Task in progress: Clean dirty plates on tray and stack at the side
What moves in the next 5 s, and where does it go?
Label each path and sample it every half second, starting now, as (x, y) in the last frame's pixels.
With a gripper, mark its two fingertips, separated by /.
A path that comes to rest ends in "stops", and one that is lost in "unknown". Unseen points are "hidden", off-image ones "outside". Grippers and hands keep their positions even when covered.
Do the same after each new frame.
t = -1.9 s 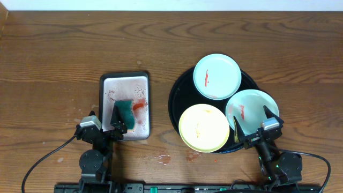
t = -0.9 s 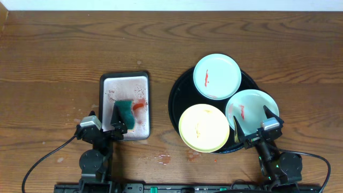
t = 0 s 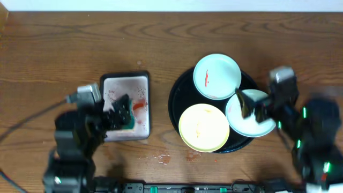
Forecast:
green sponge: (124, 114) (124, 114) (124, 114) (124, 114) (124, 114) (124, 115) (125, 117) (153, 106) (188, 107) (193, 113) (189, 109)
yellow plate: (204, 128) (204, 128) (204, 128) (202, 116) (199, 116) (200, 118) (200, 118) (198, 118) stops
robot's left gripper: (104, 99)/(126, 96) (107, 101)/(130, 95) (107, 104)/(130, 99) (107, 104)/(130, 100) (107, 106)/(129, 101) (117, 114)/(129, 110) (123, 116)/(125, 116) (134, 95)/(135, 94) (191, 101)/(192, 101) (203, 114)/(204, 114) (177, 106)/(178, 106)
robot's right gripper: (238, 90)/(269, 76) (215, 88)/(235, 88) (221, 131)/(232, 135) (225, 120)/(225, 120) (222, 112)/(223, 112) (220, 110)/(228, 109) (220, 124)/(229, 125) (219, 123)/(219, 123) stops

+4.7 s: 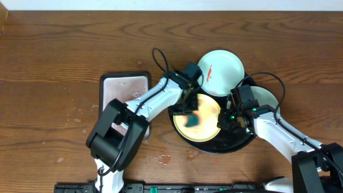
green sponge: (193, 113) (187, 107) (208, 119) (186, 113) (191, 108) (204, 121) (193, 125) (171, 107) (138, 96) (128, 110) (128, 114)
yellow plate: (197, 118) (197, 115) (197, 118) (196, 117) (197, 114) (199, 118) (197, 120) (197, 120) (198, 120) (213, 102) (212, 98)
mint green plate: (254, 110) (254, 114) (254, 113) (253, 116) (254, 118) (256, 114) (254, 113) (255, 116) stops
mint green plate with red streak: (221, 73) (223, 74) (222, 74) (224, 75) (229, 76) (225, 75) (221, 76) (224, 77) stops
robot's left gripper: (187, 113)/(188, 113) (188, 104)/(189, 104) (208, 118)/(209, 118) (175, 114)/(176, 114) (194, 107)/(195, 107) (206, 122)/(207, 122) (191, 126)/(192, 127) (173, 105)/(174, 105) (129, 89)/(131, 89) (118, 105)/(131, 102) (110, 98)/(130, 93)
robot's right gripper: (220, 123)/(220, 123) (219, 124)/(219, 124) (220, 124)/(220, 124) (220, 124)/(220, 124) (219, 124)/(219, 124) (222, 124)/(222, 124) (221, 124)/(221, 124) (219, 124)/(219, 124) (221, 122)/(221, 122) (238, 98)/(238, 98) (233, 95)/(233, 95)

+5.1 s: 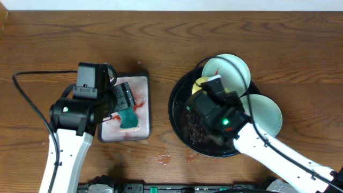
yellow plate: (211, 98) (203, 93) (203, 91) (203, 91) (203, 94) (202, 98) (202, 102) (248, 99) (304, 95) (308, 102) (307, 101)
robot's right gripper: (230, 94)/(230, 94) (220, 86)/(220, 86) (222, 85)/(222, 85) (222, 85)/(222, 85) (222, 85)/(222, 85) (222, 85)/(222, 85) (221, 93)/(221, 93) (246, 93)/(246, 93) (328, 106)/(328, 106) (317, 114)/(321, 120) (297, 110)/(304, 116)

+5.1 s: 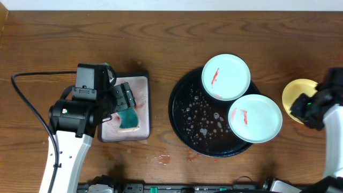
mint green plate: (255, 118) (256, 114) (254, 110) (236, 116) (217, 124) (213, 125) stops
mint green plate with red streak: (226, 77) (224, 76) (220, 74) stops
robot's left gripper: (107, 100)/(131, 93) (107, 100)/(131, 93) (107, 100)/(131, 93) (107, 100)/(131, 93) (107, 99)/(131, 93) (107, 103)/(134, 97) (124, 121)/(132, 118) (122, 122)/(138, 116) (120, 110)/(133, 107) (114, 112)/(133, 108) (123, 120)/(130, 118)
robot's right gripper: (293, 113)/(301, 118) (281, 122)/(284, 125) (276, 122)/(276, 122) (251, 121)/(251, 121) (239, 117)/(245, 118) (236, 101)/(244, 100) (236, 103)/(243, 103) (237, 109)/(243, 109) (237, 110)/(243, 110) (238, 114)/(244, 114) (241, 117)/(247, 118)

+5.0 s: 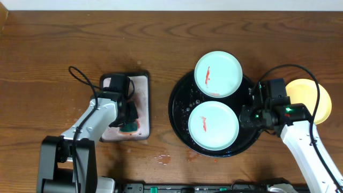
green sponge: (129, 118) (127, 114) (165, 107) (182, 111) (193, 118) (209, 121) (212, 124) (196, 123) (176, 111) (155, 101) (130, 111)
mint green plate: (213, 125) (213, 125) (213, 125) (212, 125) (210, 124) (209, 123) (209, 123) (209, 122) (209, 121) (209, 120) (213, 115)
robot's left gripper: (123, 120)/(130, 118) (125, 113)/(126, 112) (159, 101)/(160, 101) (207, 117)/(208, 117) (194, 120)/(196, 120) (202, 114)/(204, 114) (219, 130)/(220, 130) (190, 119)/(191, 119) (182, 103)/(183, 103) (146, 94)/(148, 94) (120, 109)/(128, 106)
robot's right gripper: (241, 117)/(247, 118) (240, 113)/(247, 114) (235, 127)/(238, 128) (235, 126)/(235, 126) (234, 126)/(234, 126) (232, 126)/(232, 126) (232, 126)/(232, 126) (232, 126)/(232, 126) (231, 125)/(231, 125) (231, 119)/(231, 119) (239, 116)/(239, 116)

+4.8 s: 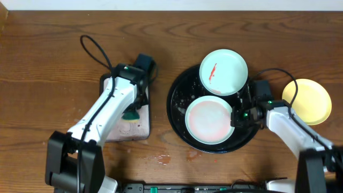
green sponge: (131, 108) (127, 115) stops
mint green plate: (210, 120) (218, 107) (219, 105) (211, 100) (211, 100) (211, 100) (211, 100) (235, 96) (265, 90) (292, 89) (308, 101)
robot's left gripper: (127, 105)/(129, 104) (114, 106)/(130, 101) (101, 110)/(125, 101) stops
robot's right gripper: (233, 120)/(233, 120) (244, 106)/(244, 106) (240, 102)/(240, 102) (226, 97)/(226, 97) (227, 97)/(227, 97) (227, 97)/(227, 97) (227, 97)/(227, 97) (229, 96)/(229, 96) (259, 97)/(259, 97) (322, 112)/(322, 112) (312, 102)/(316, 110)

